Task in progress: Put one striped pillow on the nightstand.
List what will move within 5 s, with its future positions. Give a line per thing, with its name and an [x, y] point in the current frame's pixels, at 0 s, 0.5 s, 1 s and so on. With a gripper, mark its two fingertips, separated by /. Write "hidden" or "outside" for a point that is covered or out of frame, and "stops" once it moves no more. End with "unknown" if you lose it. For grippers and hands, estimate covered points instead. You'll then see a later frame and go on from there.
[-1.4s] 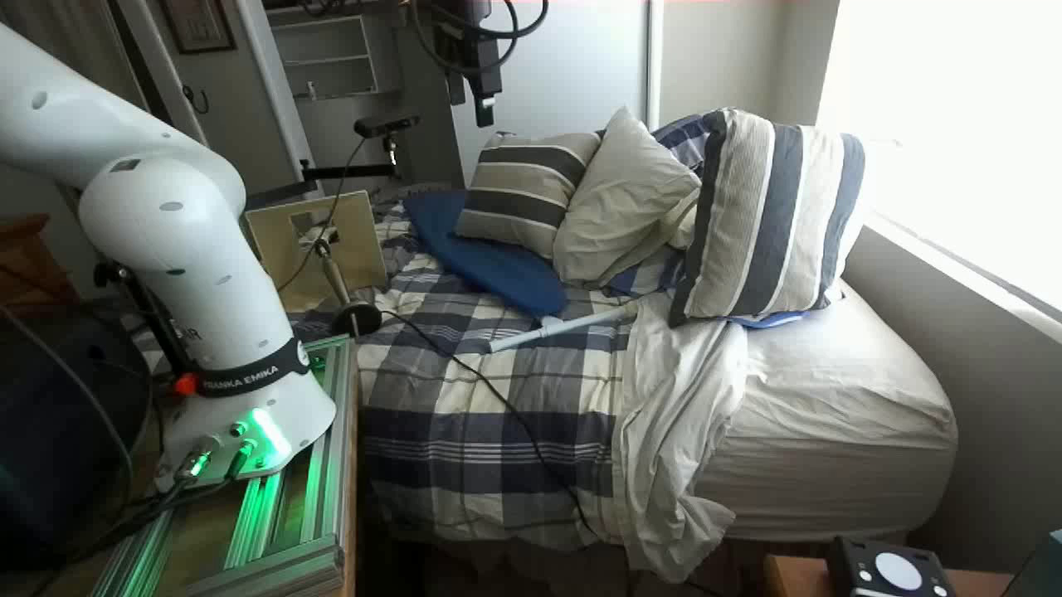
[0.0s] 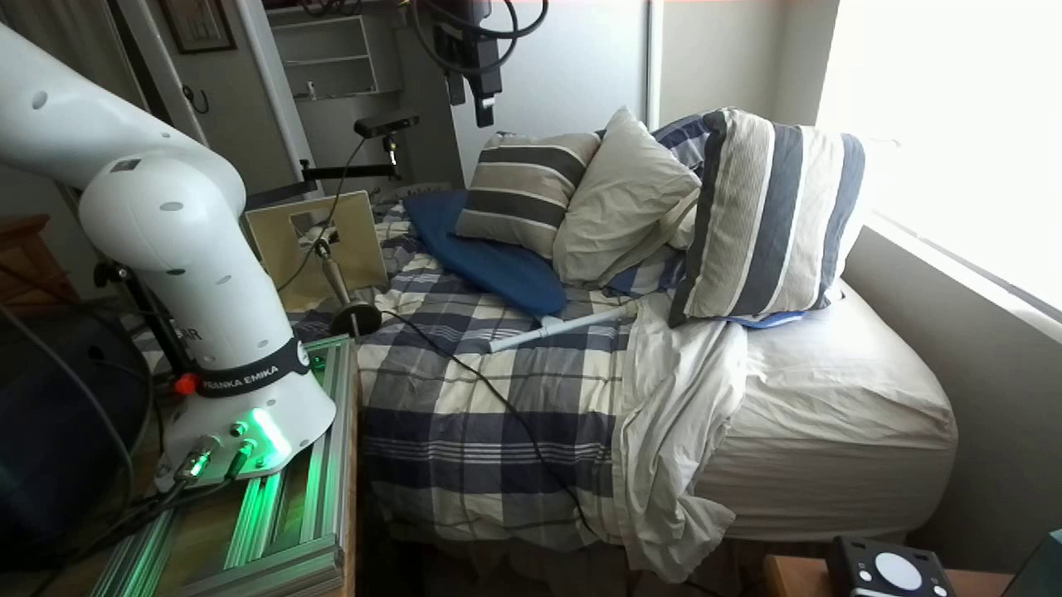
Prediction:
gripper: [486, 125]/[461, 106] [486, 125]/[461, 106] [486, 125]/[461, 106] [487, 124]/[463, 105] [546, 101]/[529, 88] [641, 75]/[622, 66] [686, 68]/[664, 62] [690, 64]/[667, 59] [697, 78]/[678, 71] [722, 104]/[708, 95] [730, 130]/[714, 120]

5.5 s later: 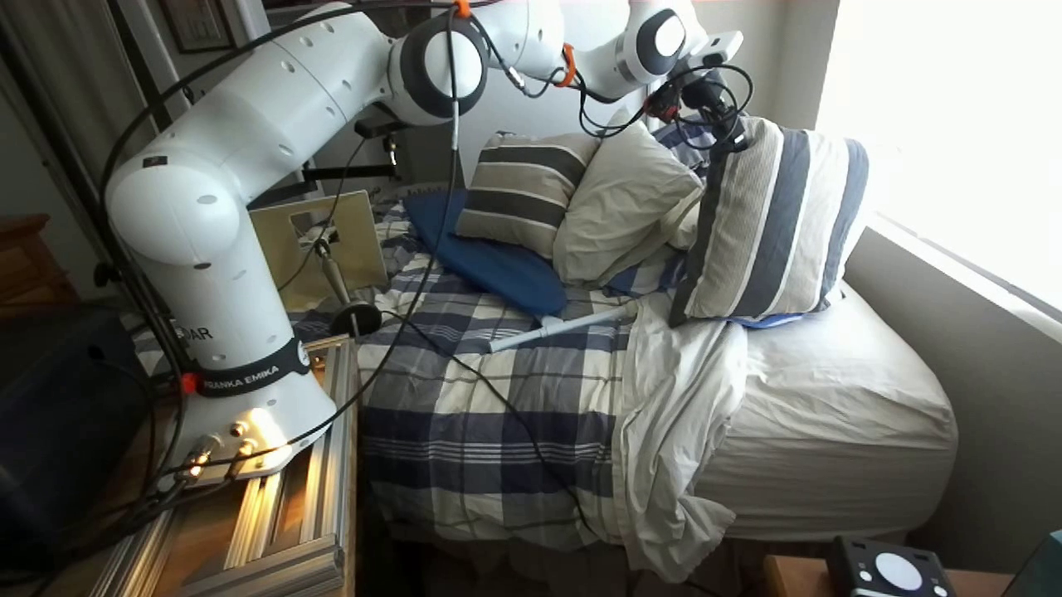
large blue and white striped pillow: [777, 221] [775, 221] [775, 206] [769, 162] [773, 124] [820, 90] [823, 103] [860, 127] [919, 163] [954, 199] [968, 216]
gripper: [742, 148]/[729, 141] [737, 148]/[733, 146] [738, 120]/[736, 119] [746, 51]/[744, 50] outside outside outside outside outside outside outside

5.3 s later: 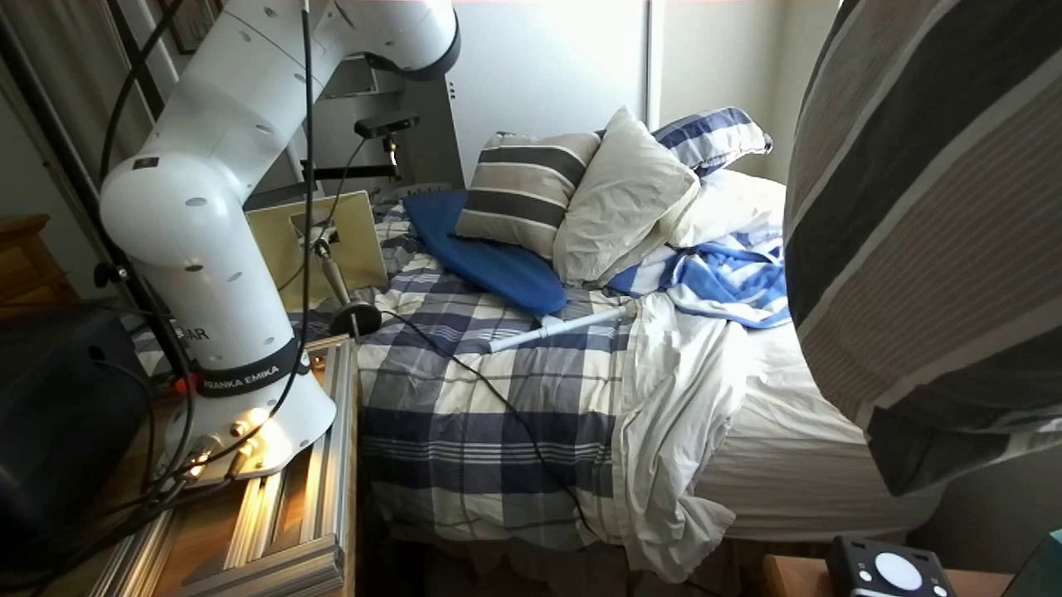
large blue and white striped pillow: [966, 216] [960, 219] [978, 272] [996, 329] [1010, 398] [1017, 462] [1010, 500] [974, 506] [949, 506] [942, 513] [938, 521]

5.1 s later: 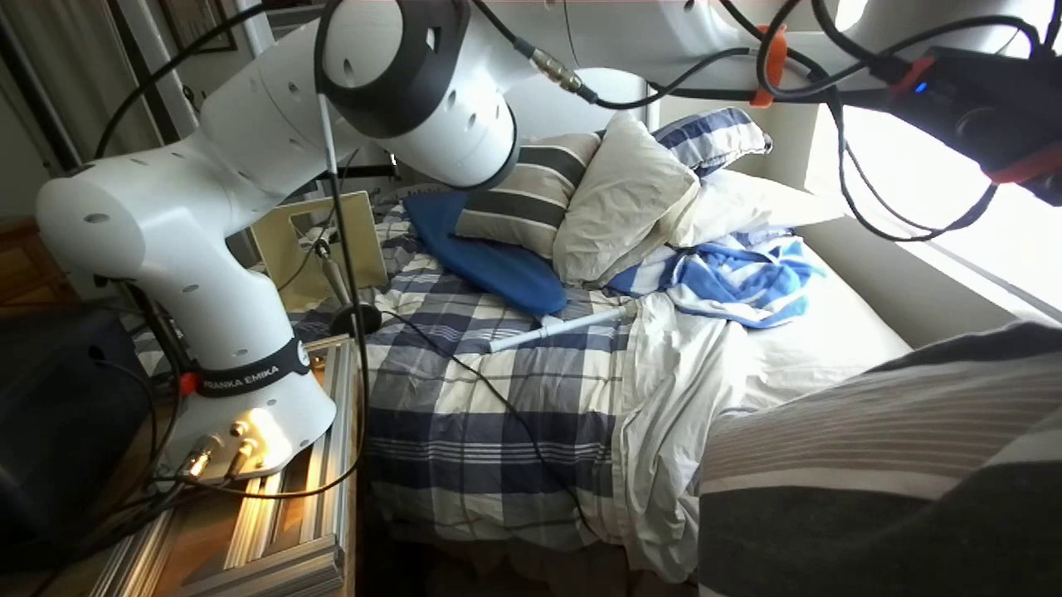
large blue and white striped pillow: [938, 522] [942, 543] [960, 559] [962, 556] [962, 556] [970, 563] [972, 570] [985, 572] [1009, 557] [1019, 547] [1019, 547]

